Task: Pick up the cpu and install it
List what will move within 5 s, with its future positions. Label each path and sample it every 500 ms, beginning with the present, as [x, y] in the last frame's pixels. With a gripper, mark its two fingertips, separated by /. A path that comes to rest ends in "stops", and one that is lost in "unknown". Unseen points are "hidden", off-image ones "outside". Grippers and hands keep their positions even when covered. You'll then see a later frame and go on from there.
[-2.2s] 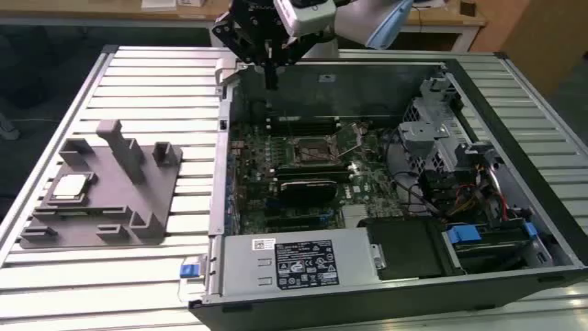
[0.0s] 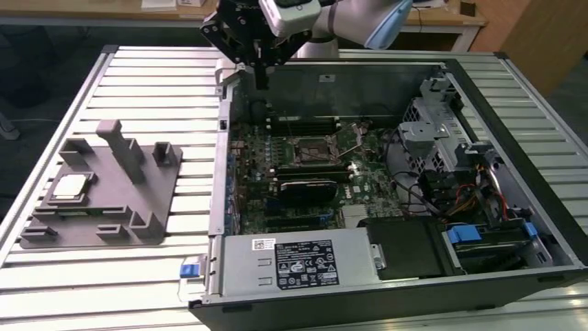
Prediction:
gripper: [262, 86]/[261, 86] [254, 86]/[253, 86] [247, 86]/[247, 86] [240, 86]/[239, 86] [232, 86]/[232, 86] [225, 86]/[225, 86] [217, 86]/[217, 86] [209, 86]/[209, 86] [200, 86]/[200, 86] [192, 86]/[191, 86] [183, 86]/[182, 86]

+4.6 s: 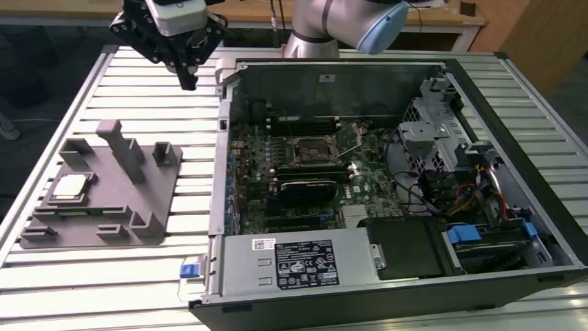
gripper: [190, 86]/[189, 86] [181, 86]/[180, 86] [172, 86]/[171, 86] [163, 86]/[162, 86] [154, 86]/[153, 86] [144, 86]/[143, 86] [134, 86]/[134, 86] [125, 86]/[124, 86] [115, 86]/[115, 86] [105, 86]/[105, 86] [95, 87]/[95, 87]

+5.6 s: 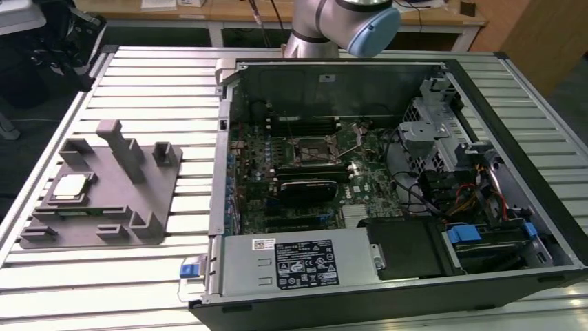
gripper: [86, 87]/[85, 87] [81, 88]/[81, 88] [79, 89]/[78, 89] [77, 90]/[77, 90] [76, 92]/[75, 92] [74, 95]/[73, 95] [72, 98]/[71, 98] [71, 101]/[70, 101] [69, 103]/[69, 103] [68, 106]/[68, 106] [67, 109]/[67, 109]

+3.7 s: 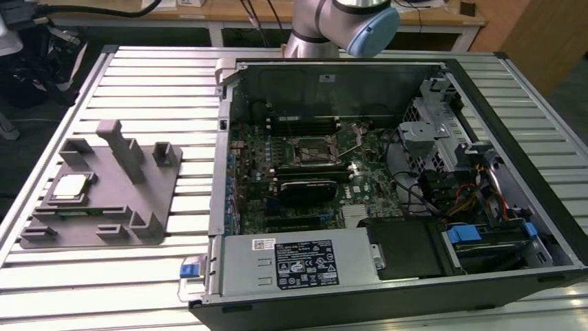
gripper: [70, 102]/[70, 102] [69, 104]/[68, 104] [68, 107]/[67, 107] [67, 111]/[66, 111] [65, 115]/[65, 115] [64, 119]/[63, 119] [62, 123]/[62, 123] [61, 127]/[61, 127] [60, 130]/[60, 130] [61, 133]/[60, 133] [61, 136]/[61, 136]

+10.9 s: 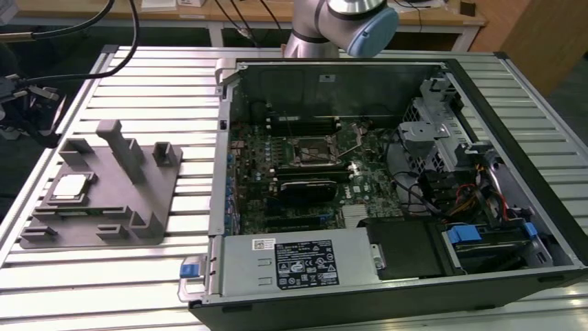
gripper: [54, 143]/[53, 143] [54, 145]/[54, 145] [54, 147]/[53, 147] [53, 150]/[53, 150] [53, 153]/[53, 153] [54, 156]/[53, 156] [54, 159]/[54, 159] [55, 162]/[55, 162] [56, 164]/[56, 164] stops

